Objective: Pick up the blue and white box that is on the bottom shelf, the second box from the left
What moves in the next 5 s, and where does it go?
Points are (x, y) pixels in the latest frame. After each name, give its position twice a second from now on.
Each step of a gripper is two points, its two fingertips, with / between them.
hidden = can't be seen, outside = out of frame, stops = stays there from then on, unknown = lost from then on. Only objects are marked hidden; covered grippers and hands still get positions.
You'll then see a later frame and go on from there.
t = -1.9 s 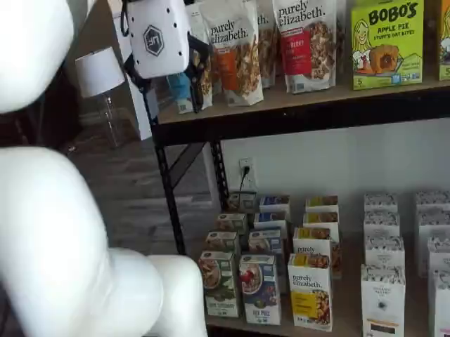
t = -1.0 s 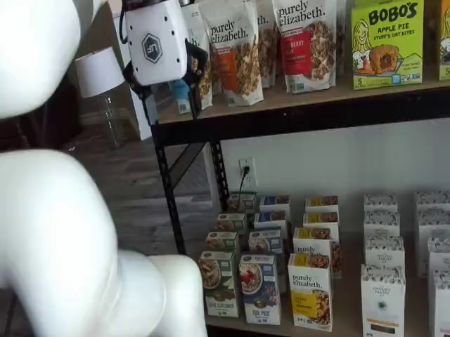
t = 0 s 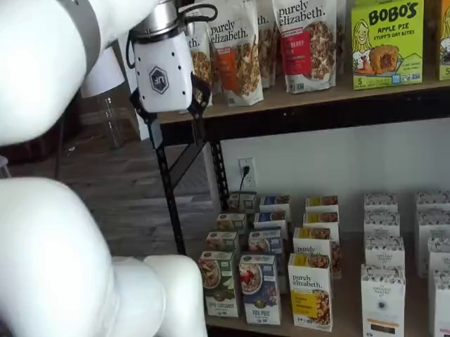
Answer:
gripper: (159, 141)/(197, 139) (162, 155)/(200, 155) (167, 164)/(205, 164) (173, 173)/(210, 173) (177, 181)/(213, 182) (180, 183)/(216, 184) (179, 182)/(215, 182) (179, 182)/(215, 182) (179, 191)/(214, 191) (180, 201)/(214, 202) (183, 210)/(216, 212)

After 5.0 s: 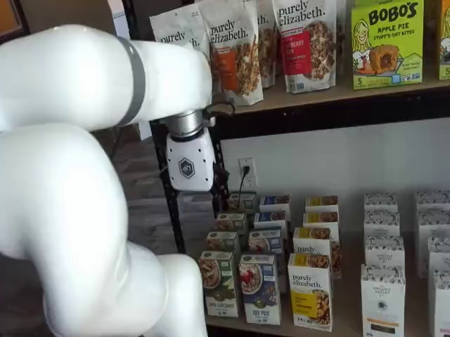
gripper: (183, 210)/(216, 212) (186, 221)/(218, 223) (189, 229)/(221, 232) (194, 238)/(225, 240) (197, 246)/(228, 249) (201, 254)/(231, 257) (206, 257)/(236, 260) (211, 261)/(240, 264) (217, 265)/(245, 267) (222, 268)/(250, 270) (225, 270)/(252, 272)

